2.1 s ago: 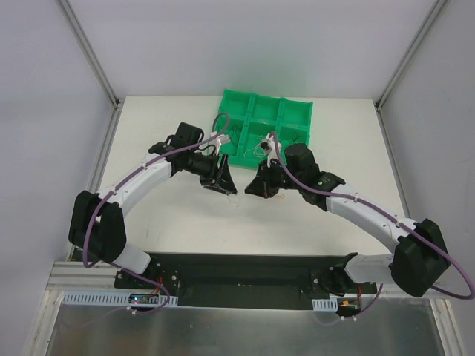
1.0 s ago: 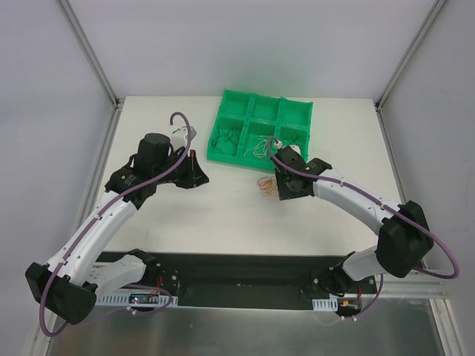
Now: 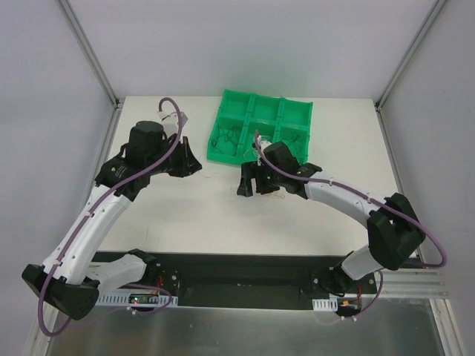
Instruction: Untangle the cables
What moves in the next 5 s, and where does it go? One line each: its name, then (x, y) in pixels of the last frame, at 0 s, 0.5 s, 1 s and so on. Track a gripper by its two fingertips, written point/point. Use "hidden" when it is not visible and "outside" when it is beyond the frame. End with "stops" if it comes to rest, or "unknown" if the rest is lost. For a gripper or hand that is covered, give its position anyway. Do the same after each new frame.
white cable: (208, 178) (214, 209) (217, 221) (217, 221) (216, 221) (213, 221) (212, 193) (231, 155) (272, 174) (232, 211) (213, 226)
robot's left gripper: (201, 166)/(202, 166) (198, 207)/(199, 207) (195, 207)/(195, 207) (195, 208)/(196, 208) (195, 207)/(195, 207) (195, 207)/(195, 207) (186, 203)/(186, 203) (189, 217)/(190, 217) (188, 204)/(188, 204) (183, 197)/(184, 197) (187, 202)/(188, 202)
robot's right gripper: (239, 192)/(257, 188) (239, 197)/(257, 195) (230, 200)/(241, 199) (224, 226)/(234, 220) (217, 223)/(222, 219) (213, 225)/(214, 224) (220, 191)/(220, 191) (242, 135)/(242, 135) (310, 153)/(310, 153) (334, 170)/(337, 171) (290, 176)/(303, 178)

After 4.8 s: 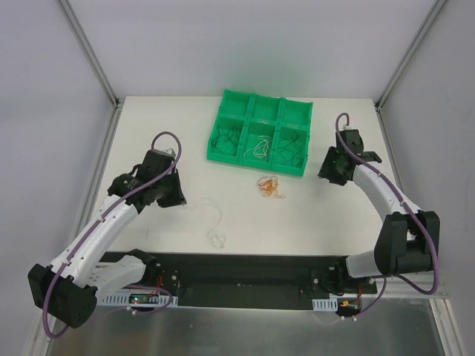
white cable: (213, 225) (214, 226) (207, 232) (206, 230) (232, 166) (251, 143) (257, 148) stops
robot's left gripper: (184, 201)/(185, 201) (194, 208)/(203, 207) (167, 200)/(189, 197) (161, 198)/(185, 196) (162, 196)/(185, 196) (162, 195)/(185, 195) (164, 194)/(187, 194) (170, 196)/(193, 199) (188, 190)/(207, 192) (189, 188)/(208, 192) (191, 192)/(210, 197)
robot's right gripper: (320, 176)/(329, 180) (244, 196)/(256, 193) (216, 205)/(228, 197) (222, 211)/(222, 211) (246, 136)/(246, 136) (264, 131)/(264, 131) (261, 142)/(264, 142) (264, 152)/(284, 150) (267, 190)/(274, 189) (268, 187)/(272, 188) (266, 186)/(266, 186)

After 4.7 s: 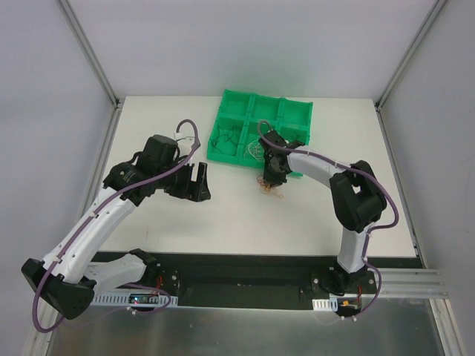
red cable: (266, 183) (258, 185) (251, 186) (251, 187) (256, 190) (247, 199) (250, 197) (251, 192) (245, 185) (247, 168) (252, 167)
yellow-orange cable: (271, 190) (263, 192) (255, 194) (252, 211) stops
robot's left gripper: (191, 190)/(210, 196) (197, 193)/(215, 196) (221, 187)/(238, 184) (249, 186)/(252, 186) (245, 180)/(245, 180) (241, 181)/(252, 185) (253, 197)/(254, 197) (255, 193)/(256, 193) (259, 181)/(259, 181) (259, 165)/(259, 165) (259, 168)/(259, 168)
robot's right gripper: (268, 185)/(270, 185) (257, 192)/(257, 192) (253, 186)/(253, 186) (255, 186)/(255, 186) (265, 189)/(265, 189) (255, 199)/(255, 199) (254, 194)/(254, 194) (251, 187)/(254, 186) (254, 184)/(256, 184) (265, 190)/(278, 188) (264, 175)/(274, 164)

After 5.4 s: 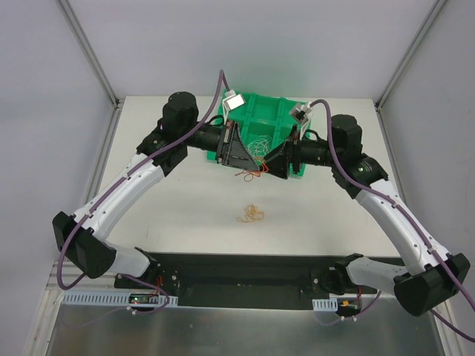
red cable: (255, 170) (259, 145) (296, 99) (296, 114) (293, 119) stops
yellow-orange cable: (252, 214) (252, 214) (252, 214) (252, 214) (252, 214) (252, 214) (252, 211) (253, 204) (254, 197) (257, 192) (258, 182)
robot's left gripper: (260, 167)/(260, 167) (237, 163)/(245, 161) (205, 172)/(223, 172) (200, 178)/(220, 181) (203, 187)/(219, 187) (228, 212)/(237, 211) (241, 211)/(247, 210) (247, 211)/(249, 211) (249, 201)/(250, 201) (251, 191)/(252, 191) (254, 183)/(254, 182)
robot's right gripper: (258, 167)/(264, 158) (266, 139)/(266, 139) (306, 102)/(306, 102) (301, 108)/(308, 110) (276, 154)/(288, 154) (263, 217)/(270, 216) (268, 216)/(275, 215) (271, 218)/(278, 217) (265, 219)/(277, 216) (258, 192)/(273, 187) (265, 185)/(271, 185)

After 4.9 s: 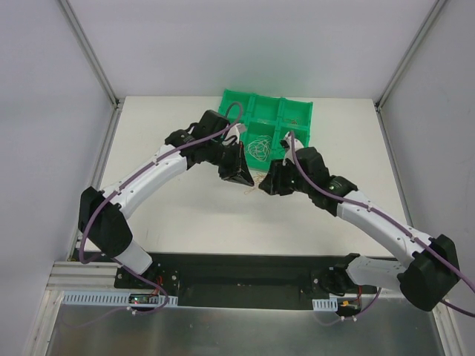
yellow-orange cable: (258, 182) (258, 181) (256, 181) (258, 179) (260, 176) (262, 172) (263, 169) hidden hidden hidden hidden
robot's left gripper: (254, 183)/(254, 183) (251, 179)/(251, 179) (250, 177)/(250, 177) (250, 177)/(251, 177) (252, 168)/(253, 168) (226, 145)/(227, 145) (206, 140)/(206, 140) (144, 134)/(145, 133) (184, 151)/(185, 151) (206, 163)/(212, 162) (202, 167)/(211, 164)
robot's right gripper: (260, 185)/(268, 184) (271, 197)/(282, 194) (272, 176)/(282, 177) (265, 176)/(273, 177) (266, 178)/(273, 178) (305, 196)/(310, 197) (318, 204)/(335, 205) (330, 202)/(352, 205) (315, 193)/(335, 197) (343, 203)/(360, 218) (343, 194)/(356, 214)

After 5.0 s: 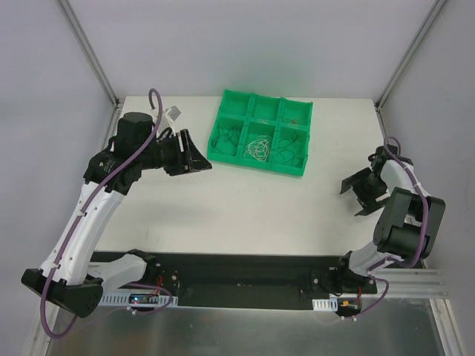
yellow-orange cable: hidden hidden hidden hidden hidden (243, 214) (243, 214) (247, 214) (260, 207) (260, 205) (256, 205)
robot's left gripper: (202, 167)/(211, 164) (203, 168)/(213, 165) (203, 169)/(213, 167) (202, 178)/(214, 174) (210, 199)/(219, 195) (226, 210)/(232, 209) (227, 215)/(231, 215) (237, 205)/(237, 205) (247, 192)/(247, 192) (250, 189)/(250, 189) (250, 190)/(250, 190)
robot's right gripper: (343, 194)/(357, 214) (351, 199)/(364, 219) (345, 210)/(346, 211) (274, 229)/(274, 229) (256, 229)/(270, 228) (256, 216)/(270, 218) (253, 211)/(267, 214) (248, 203)/(261, 205) (251, 190)/(261, 189) (254, 192)/(264, 191) (251, 195)/(260, 192)

